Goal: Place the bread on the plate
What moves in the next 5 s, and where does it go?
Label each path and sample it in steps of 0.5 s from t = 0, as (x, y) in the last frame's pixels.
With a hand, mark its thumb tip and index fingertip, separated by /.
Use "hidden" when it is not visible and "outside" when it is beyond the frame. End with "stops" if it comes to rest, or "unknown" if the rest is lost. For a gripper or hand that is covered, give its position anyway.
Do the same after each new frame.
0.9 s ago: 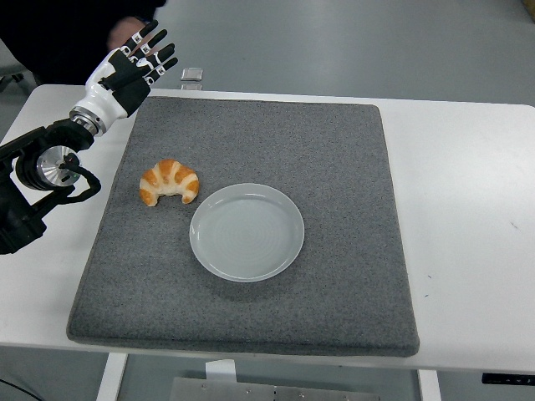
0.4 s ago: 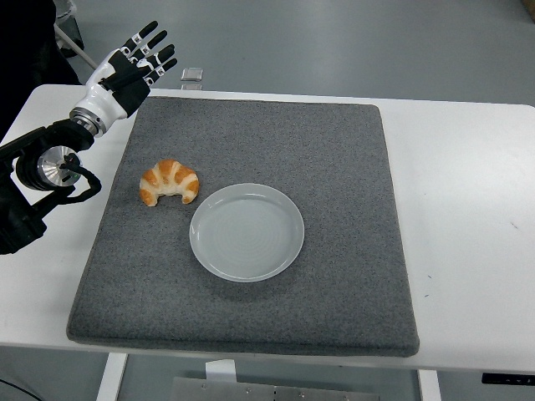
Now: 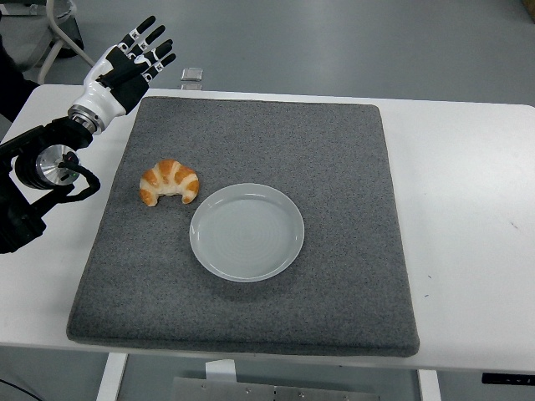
croissant bread: (169, 181) (169, 181) (169, 181) (169, 181) (169, 181) (169, 181) (169, 181) (169, 177) (164, 153) (116, 91) hidden
black and white robot hand: (171, 42)/(154, 18) (166, 42)/(148, 19) (167, 35)/(151, 7) (168, 36)/(149, 1) (171, 157)/(184, 96) (166, 192)/(184, 132) (179, 198)/(190, 141) (180, 192)/(191, 160) (176, 166)/(187, 140) (131, 105)/(141, 76) outside

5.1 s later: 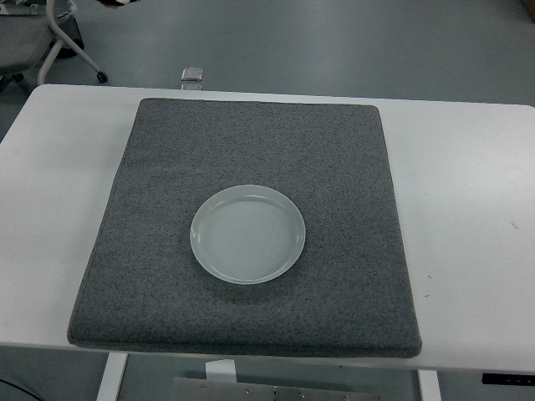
croissant bread: hidden (245, 57) (255, 194) (251, 231) (246, 231) (243, 230) (244, 227) stops
black and white robot hand: outside (257, 80)/(282, 47) (263, 210)/(288, 188) (259, 246)/(282, 225) (255, 246)/(278, 223) (253, 244)/(278, 214) (252, 245)/(279, 196) (260, 216)/(283, 148) (264, 155)/(276, 80) (257, 78)/(253, 0) outside

